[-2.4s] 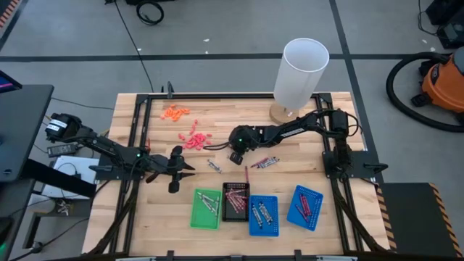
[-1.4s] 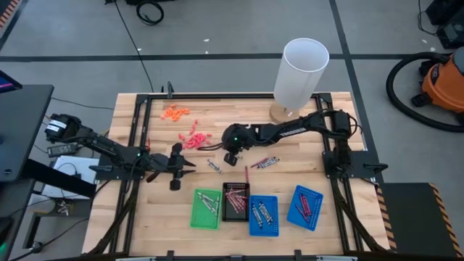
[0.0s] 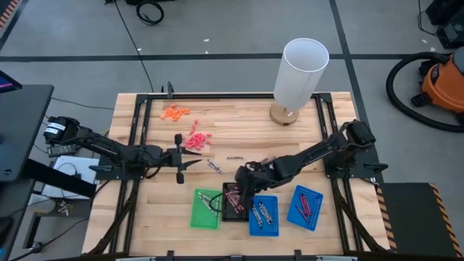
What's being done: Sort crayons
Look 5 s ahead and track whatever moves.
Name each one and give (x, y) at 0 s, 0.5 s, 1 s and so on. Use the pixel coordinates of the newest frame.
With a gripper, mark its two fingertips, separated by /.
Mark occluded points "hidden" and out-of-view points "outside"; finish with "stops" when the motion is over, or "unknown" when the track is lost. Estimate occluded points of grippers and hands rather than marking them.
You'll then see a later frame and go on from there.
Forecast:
robot's right gripper: (238, 190)/(238, 188) (275, 193)/(276, 192) (293, 202)/(294, 201) (310, 205)/(311, 205) (303, 205)/(305, 205) (299, 205)/(303, 204) (289, 197)/(294, 194) (277, 181)/(280, 178) (262, 167)/(264, 164) (247, 161)/(248, 157) (238, 154)/(239, 150)

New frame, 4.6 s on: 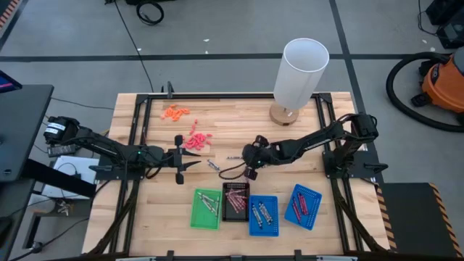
gray crayon: (235, 158) (235, 158) (235, 158) (235, 158) (235, 157) (235, 158) (233, 174) (221, 186) (217, 195) (213, 205) (210, 213)
robot's right gripper: (243, 159)/(245, 155) (238, 154)/(239, 150) (230, 159)/(231, 155) (232, 159)/(232, 156) (233, 158)/(233, 156) (231, 159)/(232, 157) (231, 176)/(231, 175) (219, 188)/(219, 186) (202, 206)/(202, 204) (202, 209)/(202, 208) (202, 206)/(201, 202)

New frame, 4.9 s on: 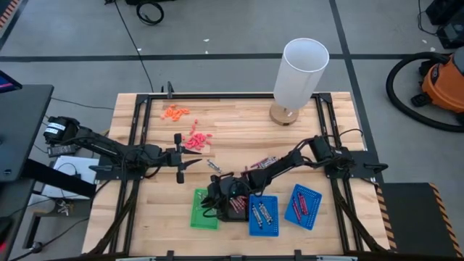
gray crayon: (214, 165) (214, 165) (214, 165) (214, 165) (218, 162) (219, 162) (219, 161) (219, 160) (217, 161) (214, 164) (208, 180)
robot's left gripper: (202, 154)/(202, 159) (202, 155)/(202, 159) (202, 155)/(202, 159) (202, 155)/(202, 160) (200, 158)/(200, 162) (206, 157)/(206, 161) (217, 154)/(216, 158) (217, 156)/(216, 160) (216, 160)/(216, 160) (212, 160)/(212, 161) (212, 170)/(212, 170)
robot's right gripper: (202, 208)/(202, 204) (204, 184)/(204, 181) (210, 170)/(212, 166) (213, 165)/(215, 160) (219, 167)/(220, 162) (231, 161)/(233, 155) (234, 166)/(236, 160) (236, 165)/(238, 159) (241, 158)/(243, 152) (242, 154)/(244, 148) (242, 153)/(244, 147)

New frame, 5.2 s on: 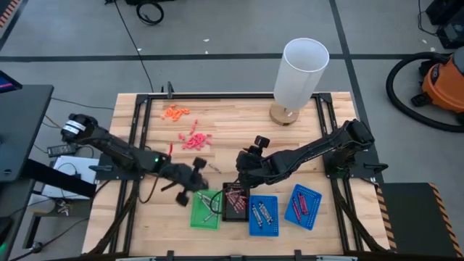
gray crayon: (205, 193) (202, 208) (201, 212) (201, 214) stops
gray crayon: (215, 168) (215, 168) (215, 168) (215, 168) (215, 168) (215, 168) (215, 168) (215, 168) (213, 169) (210, 181) (203, 210)
robot's left gripper: (208, 187)/(208, 187) (206, 203)/(206, 204) (206, 204)/(204, 207) (210, 188)/(207, 193) (212, 167)/(210, 172) (214, 165)/(212, 170) (214, 162)/(212, 167) (211, 166)/(211, 167) (210, 165)/(210, 165) (207, 178)/(207, 178) (203, 208)/(203, 208)

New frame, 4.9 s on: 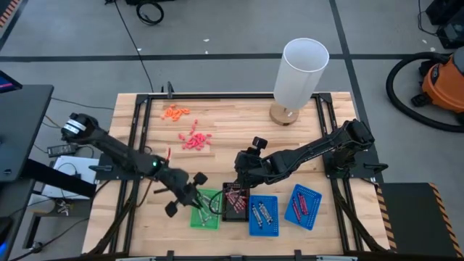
robot's left gripper: (202, 207)/(201, 207) (206, 212)/(206, 212) (208, 206)/(204, 211) (203, 194)/(200, 199) (200, 182)/(197, 187) (202, 174)/(200, 179) (202, 173)/(200, 178) (195, 178)/(193, 183) stops
robot's right gripper: (240, 157)/(242, 151) (239, 157)/(242, 151) (242, 159)/(245, 153) (256, 160)/(258, 155) (251, 165)/(251, 159) (244, 171)/(247, 166) (243, 173)/(247, 168) (244, 176)/(249, 172) (245, 175)/(250, 171) (243, 170)/(245, 169) (236, 168)/(237, 167)

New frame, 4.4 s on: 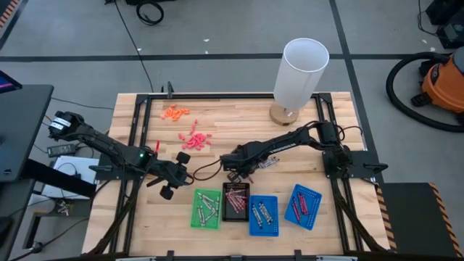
red crayon: (249, 176) (251, 175) (253, 174) (261, 179) (279, 193) (297, 207) stops
robot's right gripper: (244, 171)/(246, 169) (238, 169)/(239, 168) (235, 166)/(236, 165) (260, 176)/(261, 174) (272, 198)/(273, 197) (301, 197)/(302, 196) (303, 202)/(305, 201) (296, 196)/(301, 193) (275, 174)/(279, 170) (272, 170)/(273, 165) (268, 165)/(268, 160)

